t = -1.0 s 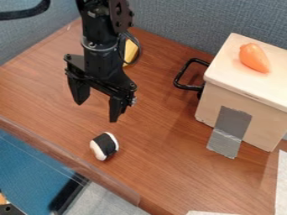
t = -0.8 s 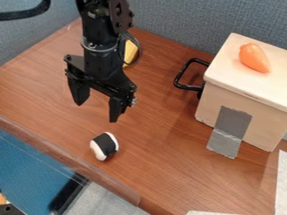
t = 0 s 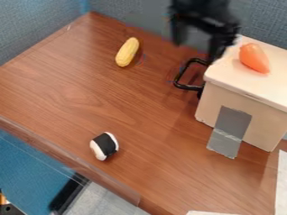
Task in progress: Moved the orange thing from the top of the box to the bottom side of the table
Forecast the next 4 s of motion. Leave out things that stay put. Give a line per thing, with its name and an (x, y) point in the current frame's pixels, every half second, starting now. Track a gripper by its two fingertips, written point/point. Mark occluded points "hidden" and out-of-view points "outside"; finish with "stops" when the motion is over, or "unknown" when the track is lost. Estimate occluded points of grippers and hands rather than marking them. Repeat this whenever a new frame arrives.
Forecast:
orange toy carrot: (254, 58) (254, 58) (254, 58) (252, 58) (250, 58) (250, 59) (245, 60) (213, 53) (174, 93)
black robot gripper: (178, 45)/(211, 62) (229, 26)/(257, 48) (247, 23)/(270, 43) (245, 39)/(265, 61) (238, 52)/(258, 73) (231, 58)/(248, 75) (225, 62)/(241, 76) (193, 56)/(210, 70) (153, 95)/(170, 114)

